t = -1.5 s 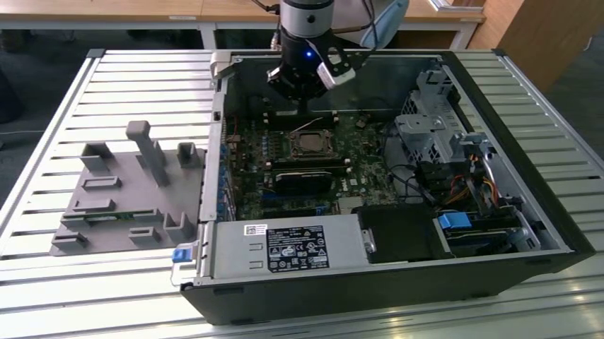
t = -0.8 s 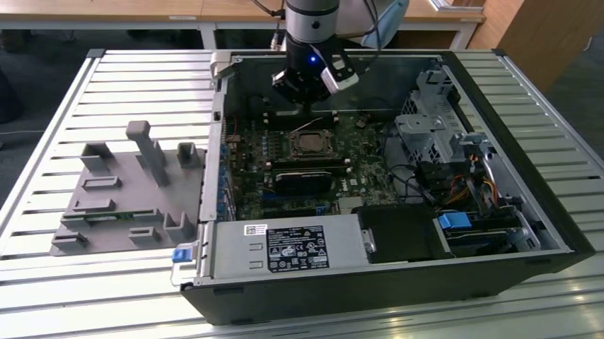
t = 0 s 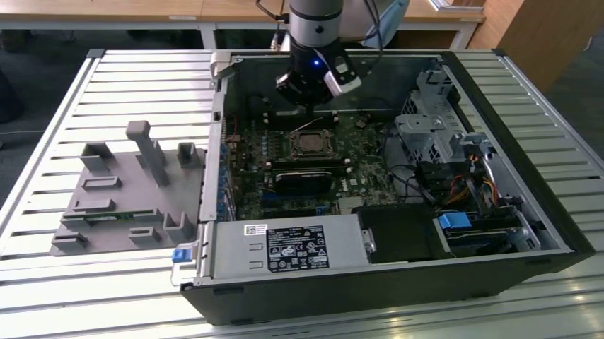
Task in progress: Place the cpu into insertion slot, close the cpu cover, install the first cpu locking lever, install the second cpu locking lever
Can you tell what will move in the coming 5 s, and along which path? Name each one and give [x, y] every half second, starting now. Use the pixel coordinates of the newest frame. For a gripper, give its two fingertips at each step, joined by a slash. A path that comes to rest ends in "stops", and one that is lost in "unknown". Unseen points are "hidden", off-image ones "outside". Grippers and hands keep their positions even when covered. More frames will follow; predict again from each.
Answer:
gripper: [311, 130]/[311, 130] [313, 131]/[312, 131] [314, 132]/[314, 132] [315, 132]/[315, 133] [318, 134]/[318, 134] [319, 136]/[319, 136] [319, 137]/[319, 137] stops

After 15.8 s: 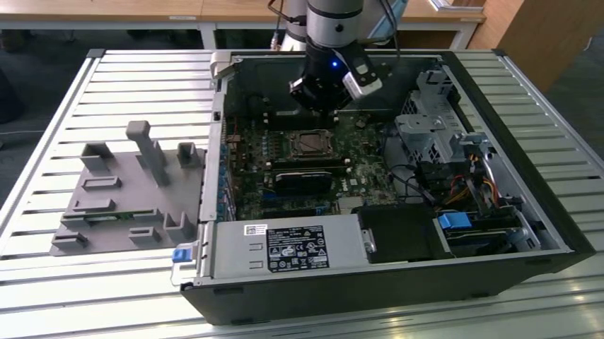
gripper: [326, 138]/[325, 138] [327, 141]/[326, 141] [329, 148]/[328, 148] [329, 151]/[329, 151] [328, 153]/[328, 153] [329, 156]/[329, 156] [327, 157]/[327, 158] [326, 160]/[325, 160] [324, 162]/[323, 162] [318, 162]/[318, 162] [314, 164]/[314, 164]

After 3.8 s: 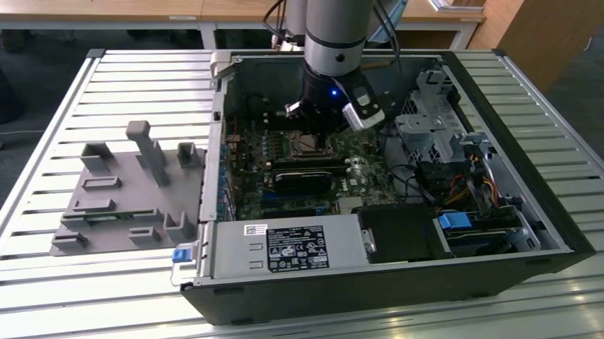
gripper: [325, 161]/[325, 161] [321, 162]/[320, 162] [315, 163]/[315, 163] [314, 165]/[313, 165] [313, 166]/[313, 166] [312, 166]/[312, 166] [309, 166]/[309, 166] [306, 168]/[306, 168] [305, 170]/[305, 170] stops

